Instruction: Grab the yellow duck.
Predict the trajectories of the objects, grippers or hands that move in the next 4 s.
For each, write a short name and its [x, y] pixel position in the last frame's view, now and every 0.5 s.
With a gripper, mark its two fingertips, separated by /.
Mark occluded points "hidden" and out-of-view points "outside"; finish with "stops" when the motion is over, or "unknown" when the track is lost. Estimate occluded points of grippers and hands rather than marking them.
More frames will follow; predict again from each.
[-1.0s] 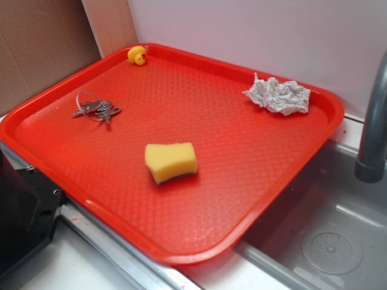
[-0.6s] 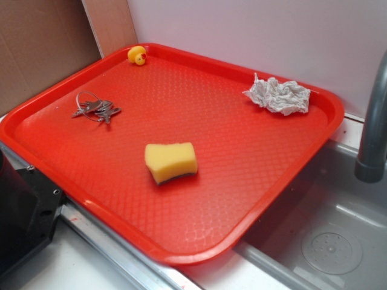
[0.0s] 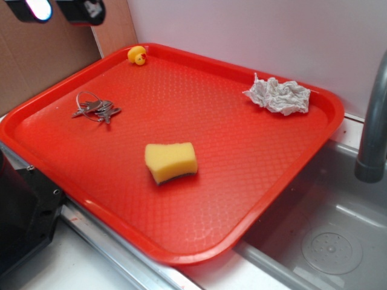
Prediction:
yellow rubber duck: [137, 56] [137, 56] [137, 56] [137, 56] [137, 56] [134, 54] [133, 53] [134, 43] [134, 42]
robot's right gripper: [49, 22]/[92, 23] [90, 44]/[133, 41] [116, 63]/[153, 60] [124, 63]/[159, 61] [117, 61]/[153, 59] [122, 60]/[148, 59] [126, 60]/[146, 59] [125, 50]/[147, 50] [126, 50]/[151, 50]

